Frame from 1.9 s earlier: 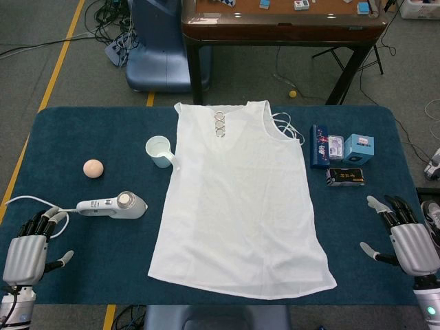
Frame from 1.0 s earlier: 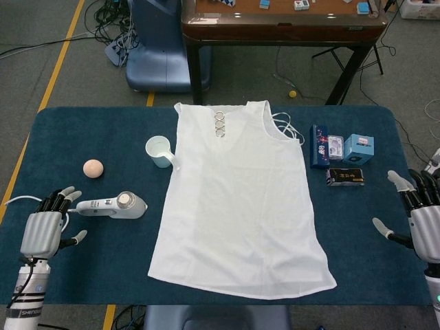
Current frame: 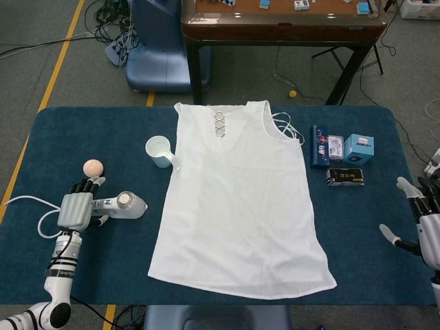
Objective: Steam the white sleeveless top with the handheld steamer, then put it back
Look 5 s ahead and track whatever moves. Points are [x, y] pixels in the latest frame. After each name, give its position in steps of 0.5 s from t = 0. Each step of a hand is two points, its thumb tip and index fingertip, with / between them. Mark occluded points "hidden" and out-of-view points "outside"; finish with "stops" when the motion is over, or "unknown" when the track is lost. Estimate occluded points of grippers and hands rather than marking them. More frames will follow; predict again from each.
white handheld steamer: [115, 207] [115, 207] [114, 206] [113, 204] [114, 204] [118, 203] [127, 203] [150, 208] [176, 214] [192, 218] [200, 228]
left robot hand: [107, 217]/[104, 179] [106, 213]/[107, 180] [104, 210]/[109, 184] [103, 208]/[107, 192] [104, 208]/[108, 193] [107, 206]/[111, 192] [115, 206]/[119, 191] [137, 211]/[142, 195] [163, 215]/[169, 199] [179, 218]/[186, 202] [189, 227]/[197, 211]
right robot hand: [380, 225]/[398, 178] [383, 227]/[402, 180] [385, 228]/[404, 181] [385, 228]/[404, 181] [384, 229]/[402, 181] [378, 232]/[394, 184] [360, 237]/[364, 194] [326, 248]/[311, 216] [305, 257]/[280, 232] [295, 259]/[269, 236] [288, 262]/[263, 240]

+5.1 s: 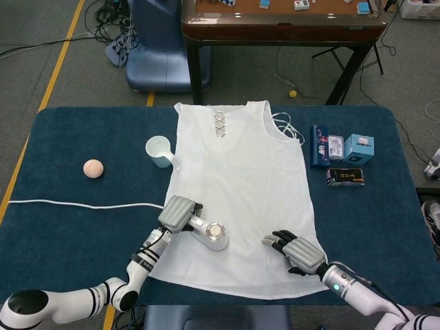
white handheld steamer: [203, 231] [202, 221] [195, 207] [195, 215] [200, 233] [198, 236] [186, 220] [180, 207] [199, 215] [202, 220] [188, 229]
left robot hand: [192, 230]/[200, 214] [190, 221]/[196, 206] [184, 208]/[189, 193] [184, 215]/[191, 200] [189, 232]/[197, 217] [186, 234]/[195, 220] [175, 219]/[183, 205] [170, 209]/[176, 194] [189, 216]/[196, 202] [191, 221]/[198, 207] [177, 230]/[185, 215]

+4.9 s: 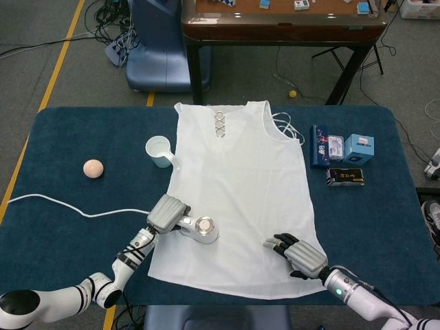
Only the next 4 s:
white handheld steamer: [192, 228] [178, 232] [162, 231] [144, 220] [125, 209] [115, 207] stops
left robot hand: [180, 228]/[188, 213] [167, 233]/[175, 219] [150, 233]/[158, 217] [131, 223]/[137, 207] [113, 215]/[117, 198] [105, 213]/[108, 195] [105, 214]/[107, 182] [100, 216]/[98, 175] [94, 218]/[88, 176]
right robot hand: [288, 267]/[263, 244] [287, 267]/[263, 244] [287, 266]/[262, 243] [288, 255]/[268, 225] [305, 243]/[292, 201] [318, 238]/[308, 191] [321, 237]/[312, 190] [330, 233]/[323, 187] [338, 231]/[333, 186]

